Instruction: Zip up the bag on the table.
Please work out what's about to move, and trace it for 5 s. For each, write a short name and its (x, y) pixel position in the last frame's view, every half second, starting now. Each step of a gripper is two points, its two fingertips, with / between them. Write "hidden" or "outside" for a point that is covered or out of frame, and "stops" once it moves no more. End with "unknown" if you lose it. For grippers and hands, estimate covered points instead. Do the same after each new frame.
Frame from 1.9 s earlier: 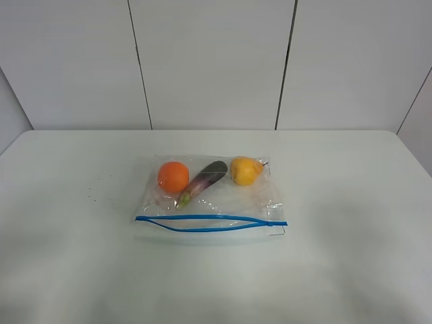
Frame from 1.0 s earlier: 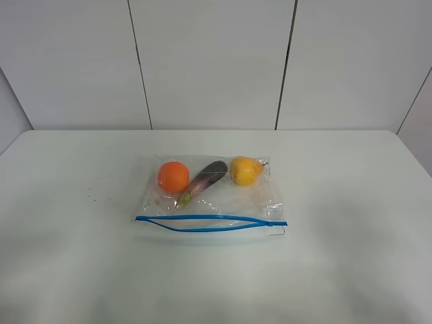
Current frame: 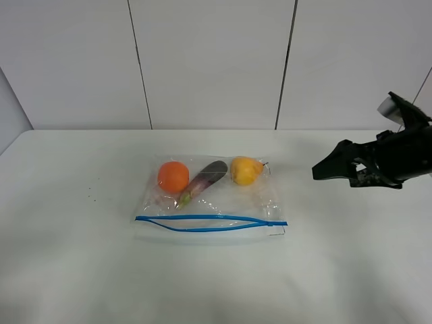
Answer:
clear zip bag with blue seal: (211, 194) (211, 194) (211, 194) (211, 194) (211, 194) (210, 192) (210, 191) (210, 191) (210, 192) (209, 184) (211, 180)
orange: (173, 177) (173, 177) (173, 177) (173, 177) (173, 177) (173, 175) (172, 174) (173, 175) (173, 175) (178, 171) (183, 170)
right gripper: (313, 173)/(350, 182) (301, 187)/(322, 202) (286, 197)/(298, 216) (267, 200)/(280, 218) (261, 199)/(274, 217) (264, 202)/(272, 214) (266, 205)/(271, 213) (266, 207)/(270, 213) (267, 208)/(270, 213) (271, 192)/(273, 196) (273, 187)/(275, 191)

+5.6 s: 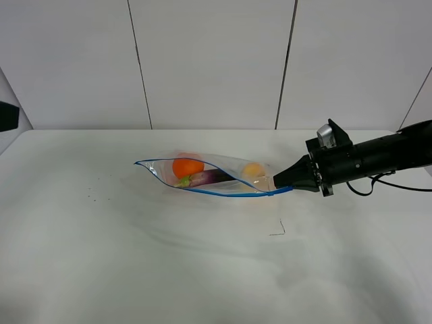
clear zip bag with blue seal: (212, 176) (212, 174) (212, 172) (213, 170) stops
left gripper: (19, 108)/(18, 126) (94, 118)/(99, 133) (169, 129)/(181, 139) (245, 139)/(262, 146) (248, 141)/(264, 148) (248, 141)/(264, 151) (248, 141)/(264, 153) (249, 137)/(266, 149) (247, 135)/(264, 150) (248, 136)/(267, 158) (250, 138)/(269, 161)
right gripper: (274, 180)/(276, 185) (274, 178)/(276, 182) (273, 175)/(275, 180) (273, 172)/(275, 177) stops

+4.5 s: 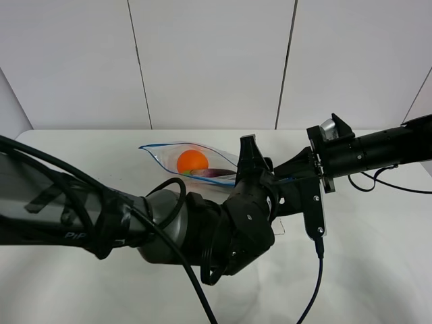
left gripper: (248, 136)/(267, 159) (251, 138)/(269, 161) (252, 139)/(270, 165) (254, 140)/(266, 159) (257, 142)/(260, 150) (257, 144)/(259, 147) (251, 143)/(253, 144) (213, 133)/(215, 134) (173, 118)/(175, 120) (139, 108)/(141, 109) (129, 107)/(132, 108)

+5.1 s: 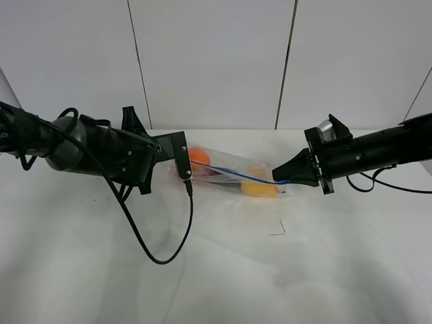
left gripper: (127, 107)/(130, 108) (108, 100)/(124, 112) (109, 103)/(126, 114) (114, 110)/(134, 162) (118, 166)/(141, 200) (89, 191)/(103, 177) (37, 173)/(39, 138) (20, 189)/(19, 160) (13, 221)/(16, 207) outside outside

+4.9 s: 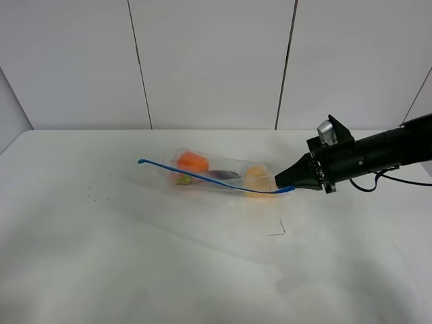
clear zip bag with blue seal: (219, 175) (219, 175) (219, 175) (219, 175) (218, 176) (218, 176) (218, 179) (215, 197) (215, 214) stops
orange: (193, 165) (193, 165) (193, 165) (193, 165) (193, 166) (192, 166) (192, 167) (189, 171) (187, 175) stops
purple eggplant: (210, 178) (210, 178) (210, 178) (210, 178) (210, 178) (211, 179) (211, 181) (212, 187) (210, 193) stops
yellow pear: (259, 182) (259, 182) (259, 182) (259, 182) (259, 182) (259, 183) (260, 184) (260, 190) (258, 196) stops
right gripper: (275, 179)/(277, 184) (275, 179)/(277, 184) (275, 179)/(277, 184) (275, 178)/(278, 185) (272, 176)/(280, 186) (270, 174)/(282, 187) (268, 170)/(289, 191) (277, 182)/(299, 200) (327, 190)/(369, 193) (366, 187)/(412, 186) (386, 185)/(416, 189)

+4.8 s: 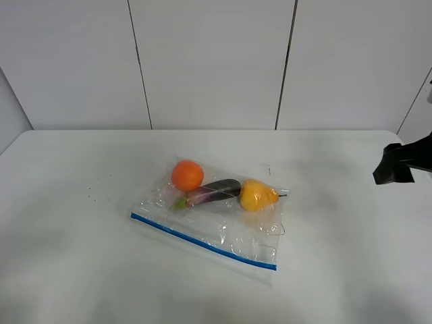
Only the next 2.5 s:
right gripper: (375, 179)/(409, 180) (407, 199)/(431, 208) (427, 238)/(431, 246) outside outside outside

